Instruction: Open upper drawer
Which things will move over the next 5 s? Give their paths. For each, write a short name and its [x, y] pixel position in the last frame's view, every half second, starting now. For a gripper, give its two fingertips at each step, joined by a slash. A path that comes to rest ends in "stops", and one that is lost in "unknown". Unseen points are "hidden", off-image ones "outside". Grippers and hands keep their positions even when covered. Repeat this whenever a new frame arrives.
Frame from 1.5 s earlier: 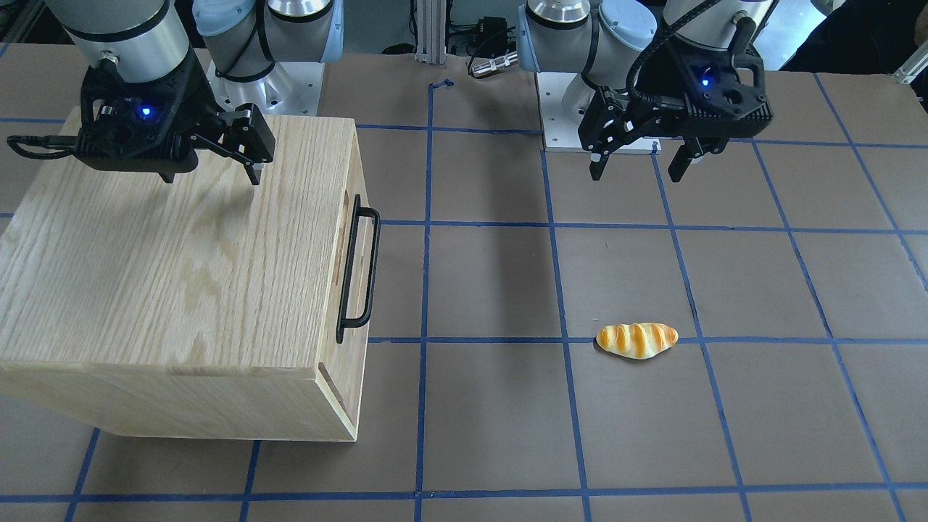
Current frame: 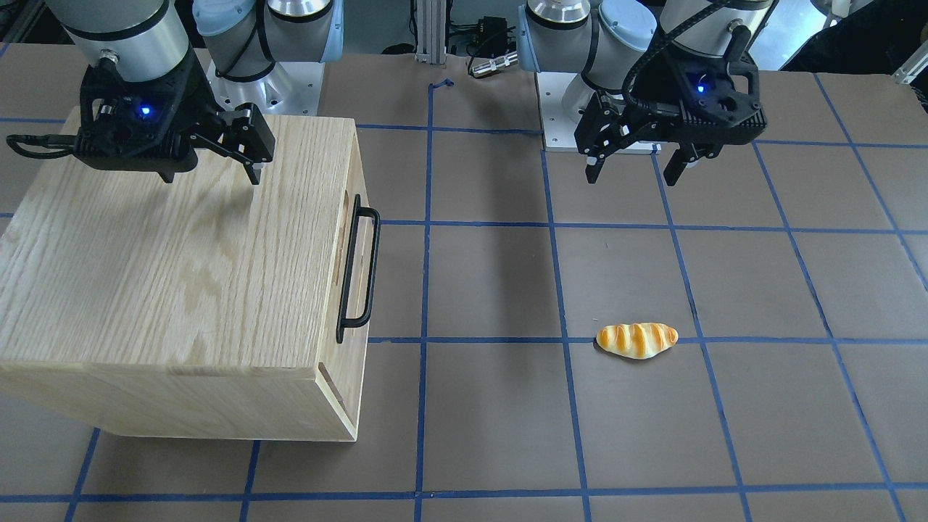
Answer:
wooden upper drawer with black handle: [252, 274] [252, 274] [252, 274] [252, 274] [274, 274] [332, 274] [390, 274] [420, 274] [430, 274] stops
robot's left gripper: [663, 181]/[592, 180] [571, 213]/[504, 199] [466, 267]/[403, 244] [423, 289]/[363, 263] [429, 293]/[371, 265] [492, 308]/[433, 287] [561, 303]/[503, 288] [618, 287]/[558, 276] [654, 208]/[587, 200] [677, 170]/[605, 171] [686, 185]/[611, 184]

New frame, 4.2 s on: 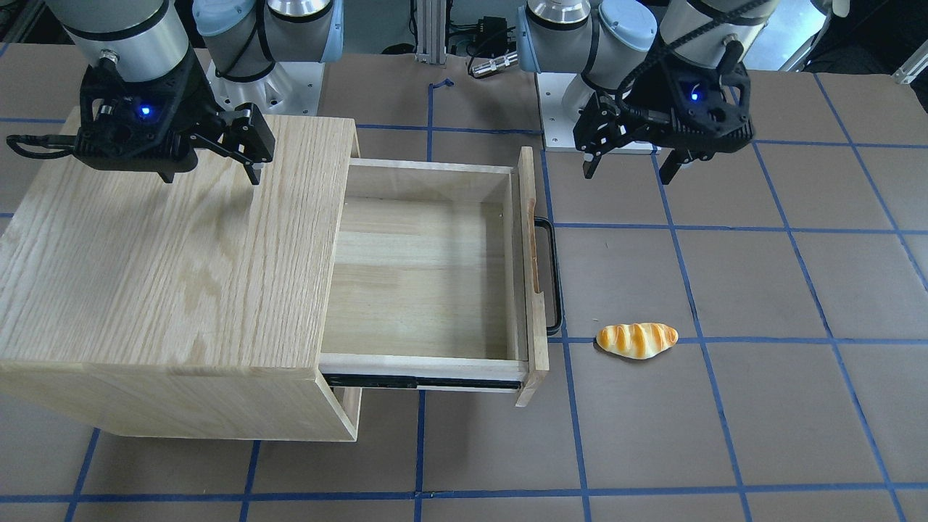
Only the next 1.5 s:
robot's left gripper: [660, 182]/[591, 178] [679, 172]/[606, 173] [690, 191]/[615, 191] [688, 196]/[613, 195]

